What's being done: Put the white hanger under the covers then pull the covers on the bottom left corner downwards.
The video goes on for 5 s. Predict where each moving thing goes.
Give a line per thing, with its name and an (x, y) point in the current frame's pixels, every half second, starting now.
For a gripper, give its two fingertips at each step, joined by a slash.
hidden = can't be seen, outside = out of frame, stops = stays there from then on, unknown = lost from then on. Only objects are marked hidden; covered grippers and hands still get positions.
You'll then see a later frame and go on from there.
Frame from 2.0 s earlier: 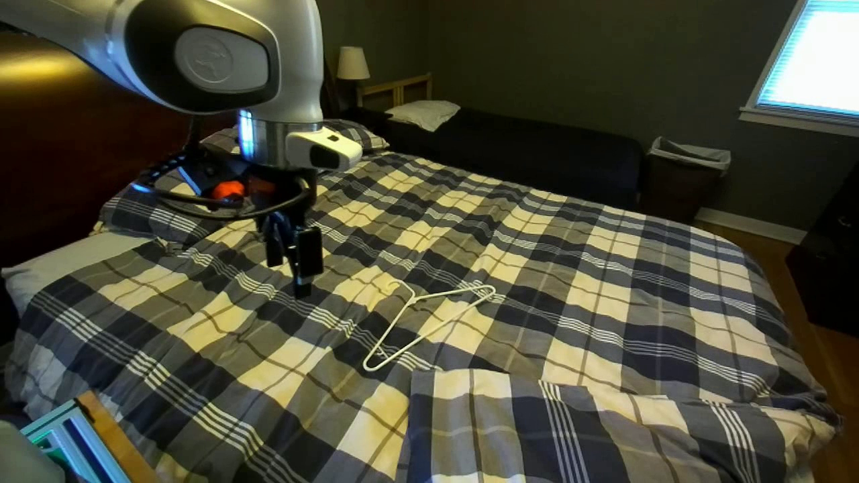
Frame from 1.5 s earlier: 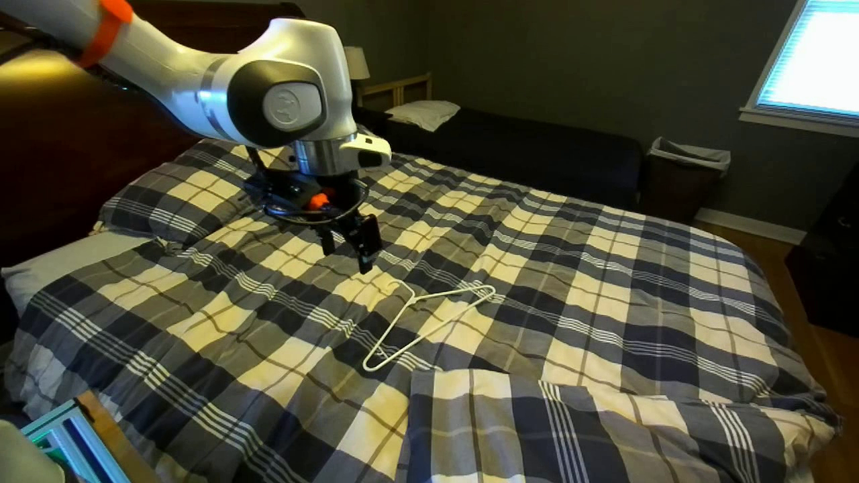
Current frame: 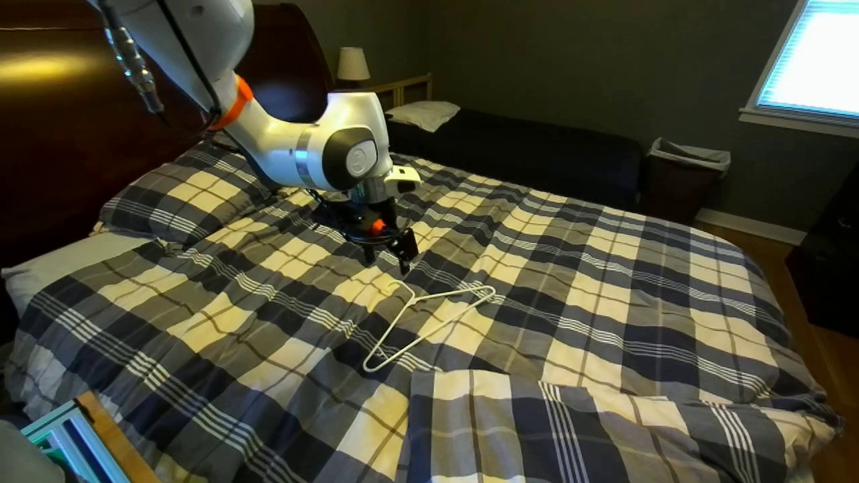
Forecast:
white hanger: (427, 322) (427, 322) (427, 322) (427, 322) (427, 322) (427, 322) (426, 321) (426, 320) (432, 323) (447, 331) (462, 339)
gripper: (406, 271)/(374, 260) (408, 295)/(375, 284) (427, 318)/(397, 304) (434, 330)/(408, 311) (440, 334)/(416, 314) (437, 335)/(424, 324) (437, 336)/(426, 325) (433, 331)/(431, 329) (435, 325)/(433, 323) (444, 325)/(442, 323) (460, 354)/(459, 351)

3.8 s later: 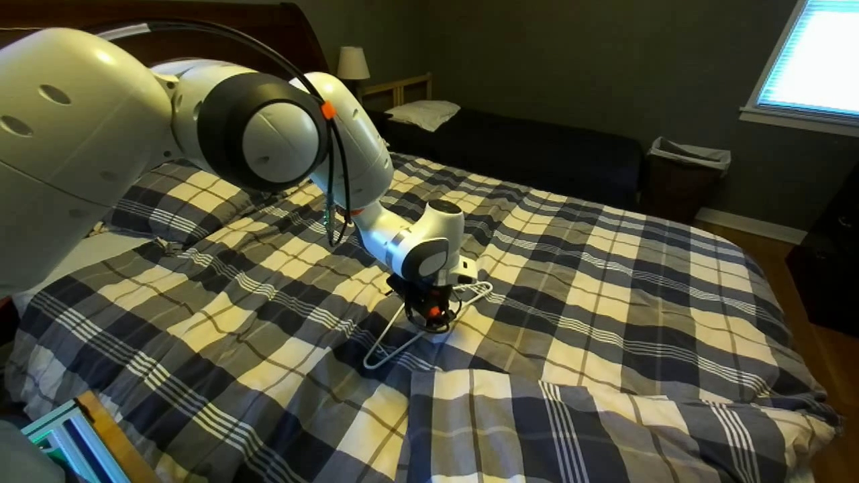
white hanger: (425, 319) (441, 327) (456, 335) (475, 351) (503, 382) (532, 414) (574, 445) (597, 458) hidden hidden hidden
gripper: (433, 330)/(431, 328) (440, 321)/(438, 318) (452, 342)/(450, 339) (466, 363)/(465, 360) (472, 371)/(471, 368) (500, 421)/(500, 416) (545, 469)/(547, 463) (554, 479)/(555, 473) outside outside outside

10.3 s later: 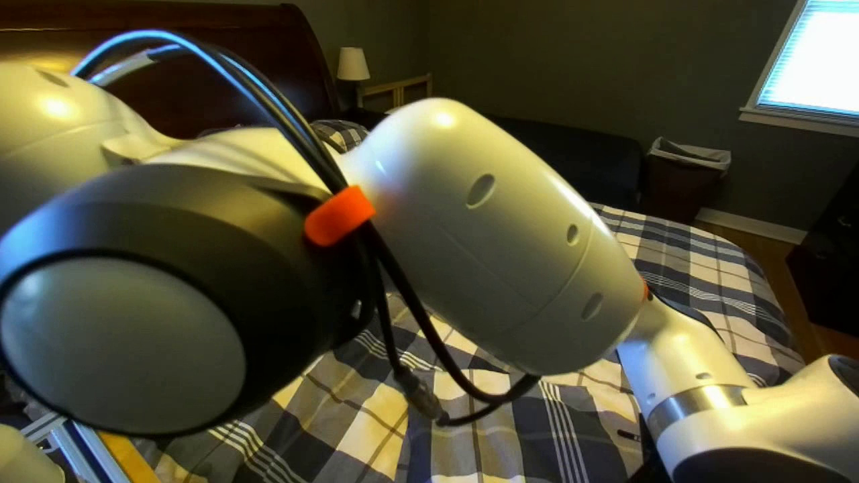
gripper: outside outside/(596, 445) (526, 446)/(526, 394) (493, 414)/(491, 369) (483, 401)/(478, 360) (460, 397)/(447, 362) (445, 393)/(428, 366) (441, 397)/(427, 379) (449, 409)/(446, 405) (469, 449)/(468, 446) outside

